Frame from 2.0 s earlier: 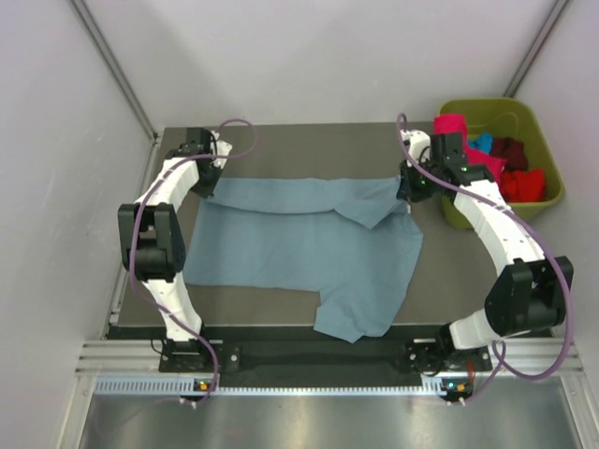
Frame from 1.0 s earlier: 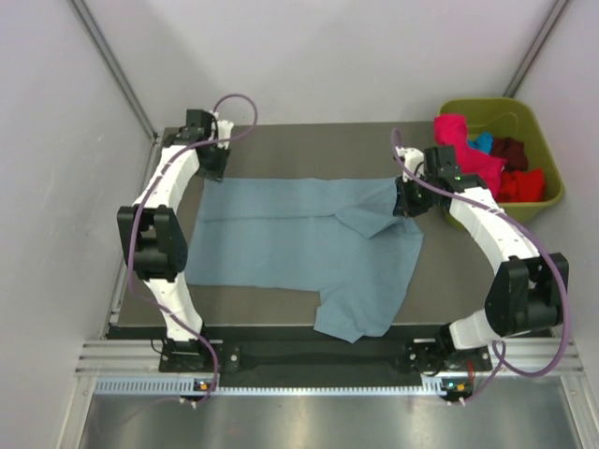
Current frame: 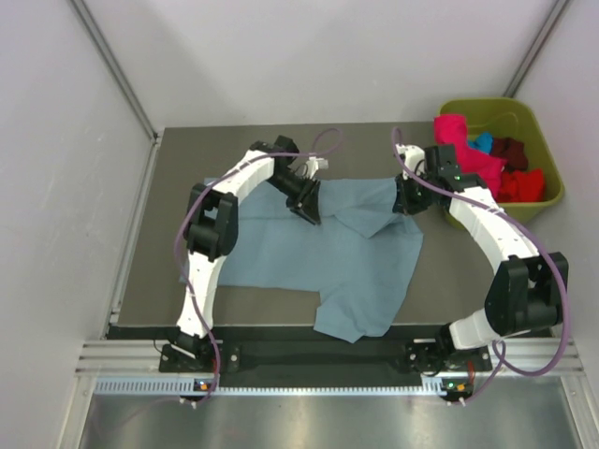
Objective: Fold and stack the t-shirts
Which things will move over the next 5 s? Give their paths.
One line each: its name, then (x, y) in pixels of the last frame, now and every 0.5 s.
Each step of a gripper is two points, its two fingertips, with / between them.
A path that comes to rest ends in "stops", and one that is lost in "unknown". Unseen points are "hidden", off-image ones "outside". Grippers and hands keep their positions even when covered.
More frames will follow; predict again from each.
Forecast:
robot's left gripper: (317, 224)/(321, 224) (338, 230)/(341, 229) (344, 226)/(347, 224) (349, 224)/(349, 224) (347, 223)/(348, 222) (331, 237)/(334, 240) (349, 216)/(353, 220) (353, 218)/(353, 218) (330, 211)/(330, 211) (283, 192)/(286, 193) (265, 187)/(269, 187)
robot's right gripper: (395, 210)/(395, 210) (395, 210)/(395, 210) (396, 211)/(396, 211) (396, 211)/(396, 211) (396, 210)/(396, 210) (396, 209)/(396, 209) (397, 206)/(397, 206) (396, 206)/(396, 206) (396, 206)/(396, 206) (360, 221)/(360, 221) (374, 240)/(374, 240)

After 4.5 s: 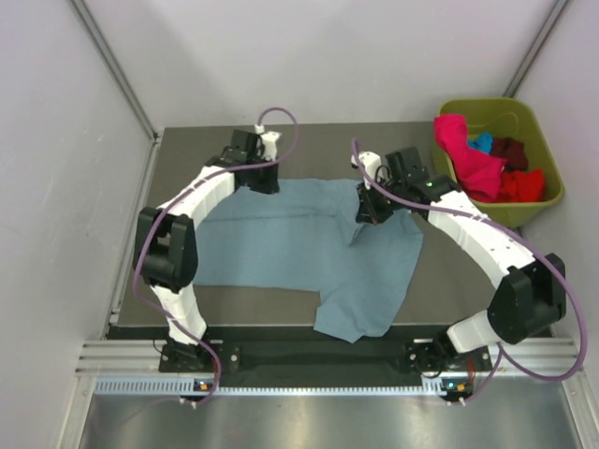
robot's left gripper: (277, 190)/(281, 191) (266, 187)/(270, 188) (268, 185)/(272, 185) (268, 192)/(272, 193) (264, 197)/(267, 198) (251, 196)/(254, 196) stops
robot's right gripper: (359, 219)/(359, 219) (376, 242)/(376, 242) (378, 191)/(402, 182) (385, 197)/(400, 190) (392, 192)/(401, 189) (403, 186)/(403, 186) (416, 185)/(416, 185) (409, 187)/(426, 181) (349, 196)/(355, 190) (354, 241)/(358, 235) (346, 251)/(351, 245)

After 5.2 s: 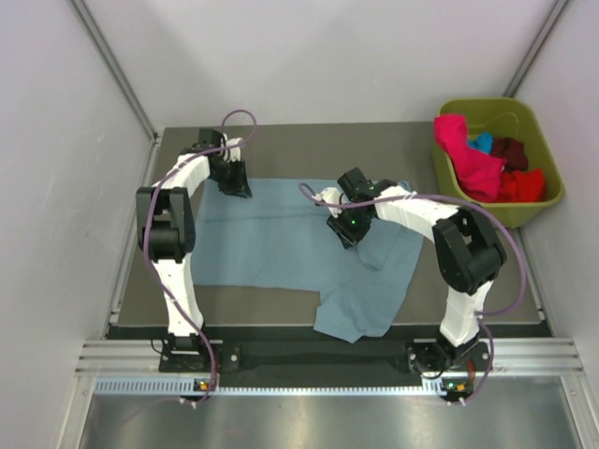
gray-blue t-shirt: (314, 245) (314, 245) (314, 245) (314, 245) (314, 245) (314, 245) (314, 245) (314, 245) (318, 239) (322, 235) (322, 235)
robot's left gripper: (248, 196)/(251, 196) (249, 196)/(252, 196) (249, 196)/(252, 196) (249, 196)/(252, 196) (249, 196)/(252, 196) (249, 196)/(253, 195) (249, 188)/(252, 188) (248, 191)/(251, 191) (249, 183)/(252, 182) (247, 169)/(250, 169) (226, 174)/(234, 173)
robot's right gripper: (346, 247)/(351, 241) (349, 245)/(353, 240) (351, 246)/(353, 244) (347, 237)/(347, 237) (337, 240)/(337, 240) (334, 248)/(339, 240) (377, 191)/(385, 188) (385, 195)/(394, 193) (384, 178)/(395, 176) (382, 169)/(394, 166) (393, 159)/(407, 155)

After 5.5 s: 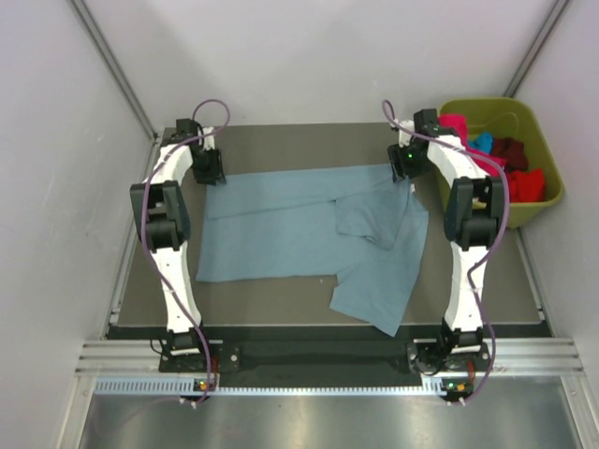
gray-blue t-shirt: (322, 235) (323, 234) (323, 232) (323, 232) (322, 231) (320, 225) (319, 215) stops
robot's left gripper: (217, 184)/(226, 183) (221, 183)/(221, 183) (222, 174)/(222, 174) (210, 178)/(221, 177) (215, 180)/(215, 180) (215, 170)/(215, 170) (218, 160)/(218, 160) (218, 156)/(222, 156) (202, 156)/(216, 156) (204, 196)/(216, 195) (196, 199)/(209, 199)
robot's right gripper: (396, 182)/(410, 178) (406, 188)/(407, 188) (406, 185)/(406, 185) (404, 185)/(405, 185) (404, 185)/(404, 185) (403, 179)/(403, 179) (401, 171)/(402, 171) (399, 169)/(401, 169) (398, 166)/(419, 159) (397, 223)/(411, 211) (387, 282)/(389, 262)

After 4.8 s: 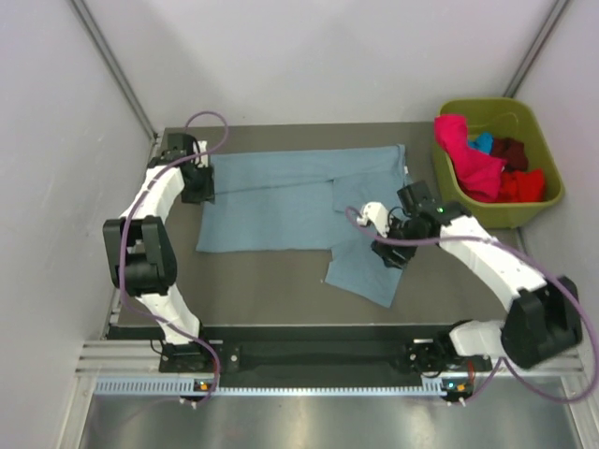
gray-blue t-shirt: (318, 210) (318, 210) (318, 210) (318, 210) (318, 210) (317, 208) (316, 207) (316, 206) (315, 204) (313, 198) (310, 188)
robot's left gripper: (202, 203)/(214, 202) (195, 199)/(208, 199) (193, 197)/(206, 196) (193, 197)/(206, 197) (187, 199)/(200, 198) (191, 223)/(202, 221) (192, 241)/(202, 237) (197, 248)/(203, 245) (202, 246)/(202, 246) (198, 218)/(198, 218) (200, 194)/(200, 194)
robot's right gripper: (388, 264)/(394, 246) (385, 301)/(384, 282) (392, 309)/(390, 291) (389, 311)/(387, 294) (387, 299)/(387, 298) (378, 264)/(378, 264) (382, 262)/(382, 262) (385, 257)/(385, 257) (394, 249)/(394, 249) (402, 213)/(402, 213) (408, 175)/(408, 175)

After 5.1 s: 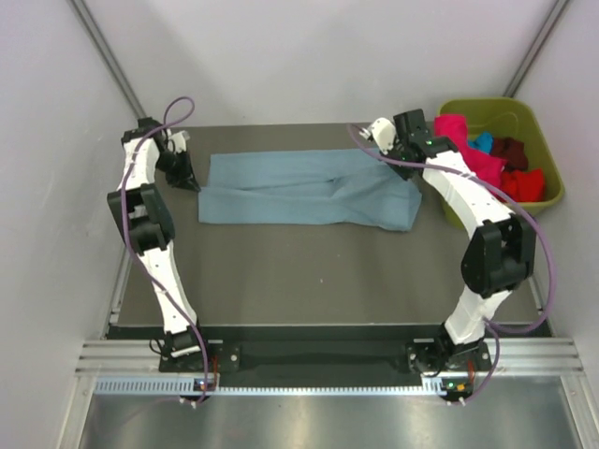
robot's left gripper: (200, 190)/(200, 190) (208, 184)/(208, 184) (205, 177)/(205, 177) (209, 177)/(209, 177) (197, 160)/(212, 156) (221, 187)/(232, 182) (223, 197)/(234, 192) (218, 195)/(230, 190) (213, 154)/(226, 150) (214, 171)/(227, 167) (210, 173)/(222, 171)
robot's right gripper: (406, 170)/(406, 170) (394, 153)/(394, 153) (401, 139)/(401, 139) (395, 153)/(396, 152) (392, 143)/(412, 130) (382, 196)/(400, 187) (384, 209)/(401, 202) (394, 204)/(411, 199) (383, 166)/(401, 159) (375, 171)/(392, 166) (369, 179)/(386, 174)

